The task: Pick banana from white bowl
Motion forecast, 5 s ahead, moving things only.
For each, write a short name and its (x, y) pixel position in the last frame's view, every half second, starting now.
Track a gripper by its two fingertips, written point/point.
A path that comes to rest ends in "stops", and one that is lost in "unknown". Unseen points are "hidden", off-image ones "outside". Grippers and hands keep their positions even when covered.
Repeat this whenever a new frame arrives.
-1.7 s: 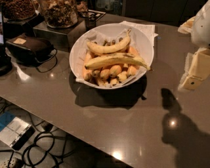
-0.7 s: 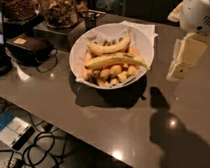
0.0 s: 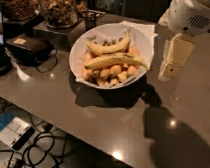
robot gripper: (163, 79)/(160, 23) (160, 77)/(156, 24) (158, 76)/(154, 24) (149, 68)/(147, 38) (142, 66)/(142, 41) (138, 66)/(137, 41) (135, 66)/(134, 41) (132, 66)/(132, 42) (131, 67)/(131, 43) (129, 67)/(130, 44) (128, 68)/(130, 45)

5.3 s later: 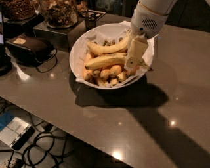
large yellow banana: (117, 60) (117, 60) (117, 60) (117, 61) (116, 62) (115, 61) (114, 60) (113, 58) (112, 57) (109, 53) (106, 47)
robot gripper: (128, 69)/(130, 46) (128, 71)/(130, 48) (128, 74)/(130, 51) (127, 72)/(129, 52) (128, 67)/(129, 55) (127, 65)/(128, 54) (126, 62)/(127, 52) (124, 58)/(125, 48) (123, 54)/(123, 44) (120, 48)/(119, 38) (117, 41)/(116, 30)

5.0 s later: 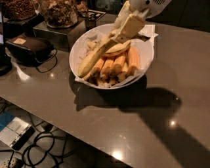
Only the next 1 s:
large yellow banana: (106, 47) (101, 45) (96, 44)
robot gripper: (117, 41)/(116, 30) (112, 39)/(110, 28) (106, 37)/(103, 26)

